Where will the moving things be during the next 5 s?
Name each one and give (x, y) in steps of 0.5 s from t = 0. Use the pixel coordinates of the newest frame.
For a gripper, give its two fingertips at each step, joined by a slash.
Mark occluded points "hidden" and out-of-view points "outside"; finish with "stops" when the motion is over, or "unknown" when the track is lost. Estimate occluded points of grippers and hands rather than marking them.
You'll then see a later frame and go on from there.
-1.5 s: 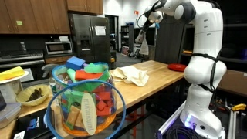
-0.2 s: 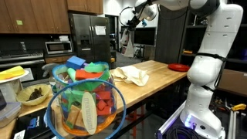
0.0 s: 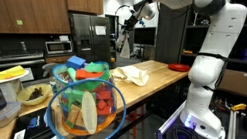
gray cloth: (124, 44) (124, 49) (123, 53) (123, 57) (123, 57) (123, 56) (123, 56) (123, 56) (122, 57) (118, 59) (115, 65)
gripper: (123, 32)/(123, 33) (123, 36)/(124, 37) (124, 45)/(125, 45) (122, 49)/(122, 49) (123, 47)/(123, 47) (122, 47)/(123, 48) (122, 47)/(123, 48) (122, 47)/(123, 48) (122, 48)/(122, 48) (118, 50)/(118, 50) (108, 59)/(109, 59)

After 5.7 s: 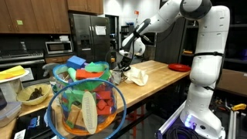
gray cloth: (115, 76) (125, 75) (135, 74) (138, 73) (130, 72) (122, 72) (114, 69) (103, 54) (99, 55) (101, 71) (116, 76)
cream canvas tote bag: (133, 76) (142, 74) (151, 72) (154, 72) (151, 72) (147, 72) (145, 73) stops
gripper: (120, 74)/(120, 74) (133, 74)/(134, 74) (141, 76)/(141, 76) (146, 75)/(147, 75) (132, 73)/(133, 74) (116, 72)/(116, 72) (107, 64)/(108, 64) (106, 42)/(107, 43) (99, 43)/(100, 43) (98, 59)/(99, 59) (122, 73)/(122, 73)

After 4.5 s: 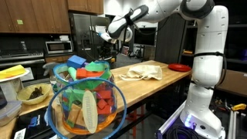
gray cloth: (101, 72) (117, 77) (130, 74) (132, 72) (126, 72) (120, 73) (114, 75) (112, 75) (114, 75) (119, 73) (127, 72)
cream canvas tote bag: (144, 73) (145, 73) (157, 72) (159, 71) (156, 71) (153, 71) (148, 71) (146, 72) (146, 72) (147, 72) (151, 72)
gripper: (100, 60)/(100, 60) (123, 73)/(123, 73) (139, 75)/(139, 75) (141, 71)/(141, 72) (130, 73)/(130, 73) (127, 74)/(127, 74) (119, 76)/(119, 76) (118, 77)/(119, 77) (120, 76)/(121, 76) (126, 76)/(126, 76) (134, 75)/(135, 75)

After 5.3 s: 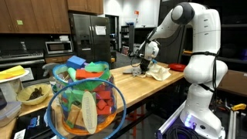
gray cloth: (134, 71) (138, 71) (137, 72) (128, 73) (122, 74) (117, 75) (112, 76) (114, 76) (115, 76) (121, 74) (127, 73)
cream canvas tote bag: (157, 72) (162, 72) (162, 72) (158, 72) (154, 72) (149, 73) (144, 73) (144, 73) (145, 73) (150, 74) (155, 74)
gripper: (141, 74)/(141, 74) (146, 74)/(146, 74) (144, 74)/(144, 75) (134, 75)/(134, 76) (127, 76)/(127, 77) (118, 79)/(119, 79) (118, 79)/(118, 79) (120, 78)/(120, 78) (120, 77)/(121, 77) (128, 75)/(128, 76) (136, 74)/(137, 75)

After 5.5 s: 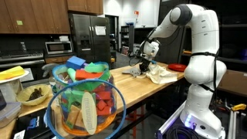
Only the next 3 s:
gray cloth: (132, 72) (123, 74) (113, 77) (109, 78) stops
cream canvas tote bag: (160, 75) (157, 75) (148, 75) (145, 76) stops
gripper: (140, 74)/(141, 75) (129, 77)/(130, 77) (119, 80)/(120, 80) (116, 81)/(117, 81) stops

